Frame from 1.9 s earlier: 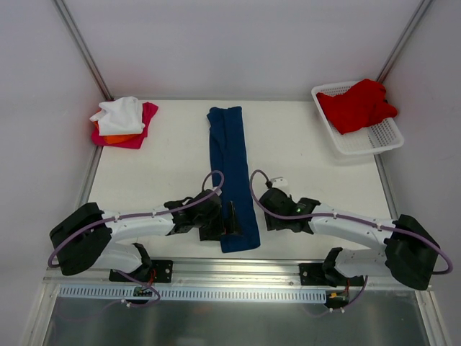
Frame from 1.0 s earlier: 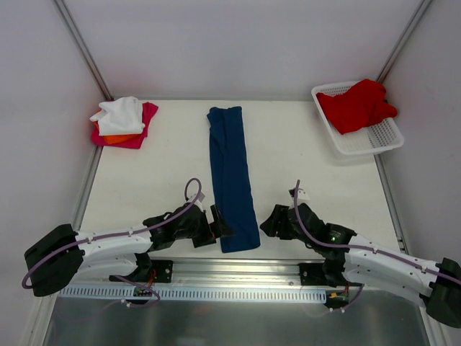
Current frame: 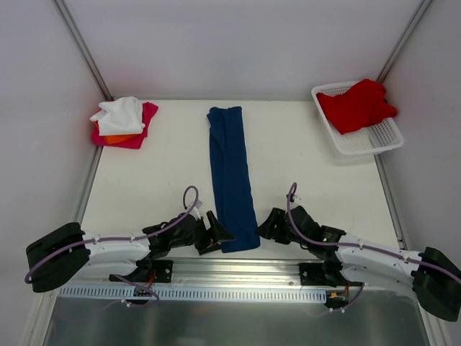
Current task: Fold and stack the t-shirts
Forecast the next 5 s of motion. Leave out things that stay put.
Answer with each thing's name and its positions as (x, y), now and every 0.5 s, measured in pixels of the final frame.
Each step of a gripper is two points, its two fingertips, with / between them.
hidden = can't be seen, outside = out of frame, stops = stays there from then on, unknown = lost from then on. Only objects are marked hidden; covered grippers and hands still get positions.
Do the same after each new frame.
dark blue t-shirt: (233, 180) (233, 180) (233, 180) (233, 180) (232, 178) (230, 168) (229, 158) (229, 155) (229, 152) stops
robot's left gripper: (220, 247)/(233, 238) (222, 247)/(230, 241) (226, 246)/(234, 240) (227, 245)/(229, 245) (225, 243)/(226, 242) (218, 212)/(219, 212) (218, 188)/(219, 188) (218, 171)/(219, 170) (214, 162)/(215, 162) (216, 154)/(218, 154) (215, 156)/(216, 155)
robot's right gripper: (256, 230)/(266, 233) (254, 231)/(264, 233) (252, 232)/(261, 234) (253, 233)/(254, 233) (252, 228)/(252, 228) (249, 209)/(249, 209) (250, 188)/(250, 188) (248, 172)/(248, 172) (243, 156)/(243, 156) (244, 148)/(244, 148) (242, 151)/(242, 151)

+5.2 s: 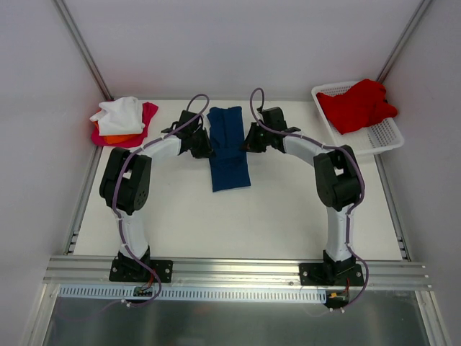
robot's left gripper: (213, 155)/(215, 155) (213, 158)/(215, 157) (214, 156)/(215, 155) (204, 159)/(224, 152) (204, 156)/(224, 150) (204, 159)/(224, 153) (204, 163)/(224, 156) (202, 166)/(222, 160) (202, 166)/(222, 160) (202, 163)/(223, 157) (211, 158)/(231, 153)
robot's right gripper: (241, 149)/(241, 149) (240, 151)/(240, 151) (241, 150)/(242, 150) (241, 151)/(247, 153) (243, 151)/(249, 153) (241, 151)/(248, 153) (234, 162)/(241, 163) (230, 156)/(236, 157) (238, 144)/(244, 145) (244, 133)/(250, 135) (250, 135)/(257, 136)

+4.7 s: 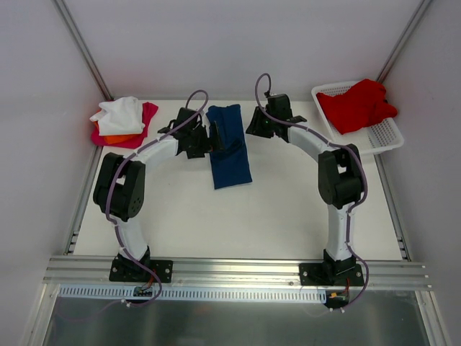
robot's left gripper: (205, 155)/(225, 149) (214, 162)/(234, 157) (215, 159)/(235, 153) (213, 150)/(233, 145) (206, 140)/(226, 134) (198, 152)/(218, 146) (203, 175)/(223, 169) (208, 177)/(227, 171) (210, 186)/(229, 180) (213, 186)/(227, 181) (222, 185)/(224, 185)
robot's right gripper: (247, 132)/(254, 133) (251, 139)/(257, 140) (251, 139)/(258, 141) (251, 142)/(257, 144) (251, 142)/(258, 144) (249, 160)/(256, 161) (249, 169)/(259, 171) (248, 169)/(257, 170) (246, 176)/(255, 177) (246, 178)/(252, 179) (248, 180)/(248, 180)

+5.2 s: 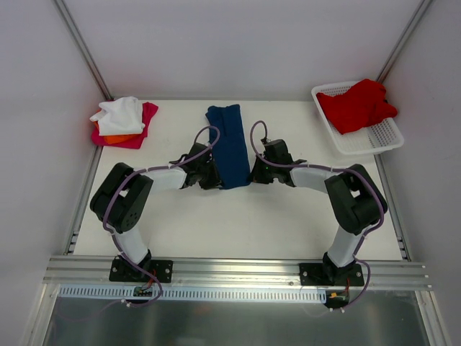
dark blue t-shirt: (229, 147) (226, 153) (231, 170) (234, 183) (237, 195) (239, 197) (239, 200) (241, 200) (241, 200) (239, 195) (238, 191)
robot's left gripper: (223, 186)/(224, 185) (219, 192)/(220, 191) (218, 204)/(219, 204) (220, 224)/(221, 224) (223, 225)/(225, 225) (223, 212)/(225, 212) (222, 208)/(224, 208) (222, 196)/(224, 196) (223, 190)/(225, 190) (223, 183)/(224, 183) (224, 178)/(225, 178)
robot's right gripper: (248, 180)/(248, 180) (245, 185)/(245, 185) (246, 199)/(246, 199) (251, 219)/(251, 219) (255, 217)/(255, 217) (257, 206)/(257, 206) (257, 204)/(257, 204) (256, 195)/(256, 195) (255, 186)/(255, 186) (252, 179)/(252, 179) (252, 175)/(252, 175)

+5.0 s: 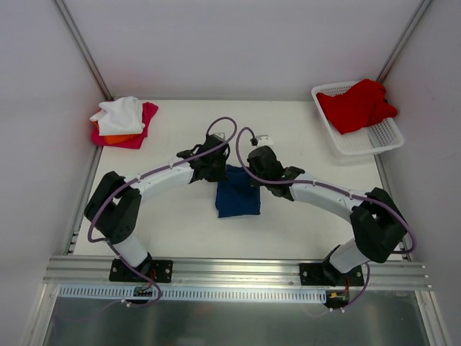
dark blue t-shirt: (238, 191) (238, 191) (238, 191) (238, 191) (238, 191) (239, 191) (240, 190) (241, 189) (242, 185) (241, 170) (223, 150)
robot's left gripper: (224, 178)/(225, 178) (212, 176)/(236, 176) (211, 165)/(235, 164) (204, 197)/(227, 195) (202, 196)/(220, 189) (215, 194)/(228, 188) (221, 196)/(230, 190) (227, 195)/(230, 192) (233, 192)/(234, 191) (232, 173)/(233, 173) (220, 146)/(221, 146)
robot's right gripper: (252, 175)/(252, 175) (248, 175)/(258, 173) (249, 168)/(258, 166) (247, 177)/(257, 175) (258, 176)/(268, 175) (260, 177)/(269, 176) (259, 177)/(269, 176) (260, 176)/(269, 175) stops

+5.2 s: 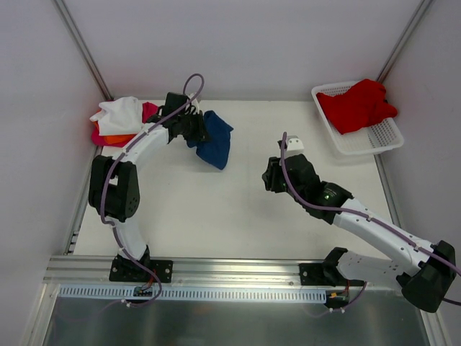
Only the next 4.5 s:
dark blue t-shirt: (212, 140) (188, 119) (164, 99) (147, 90) (130, 91) (126, 101) (119, 110) (117, 115) (122, 115) (125, 116)
robot's left gripper: (210, 139)/(211, 139) (195, 107)/(196, 107) (162, 98)/(163, 98) (147, 91)/(148, 91) (124, 90)/(125, 90) (114, 103)/(115, 103) (103, 115)/(104, 114) (90, 123)/(113, 119) (93, 119)/(117, 116) (98, 121)/(121, 120)
robot's right gripper: (264, 175)/(272, 174) (264, 174)/(272, 173) (265, 179)/(273, 178) (263, 181)/(271, 179) (262, 183)/(269, 182) (261, 183)/(268, 182) (264, 185)/(271, 184) (265, 186)/(272, 185) stops

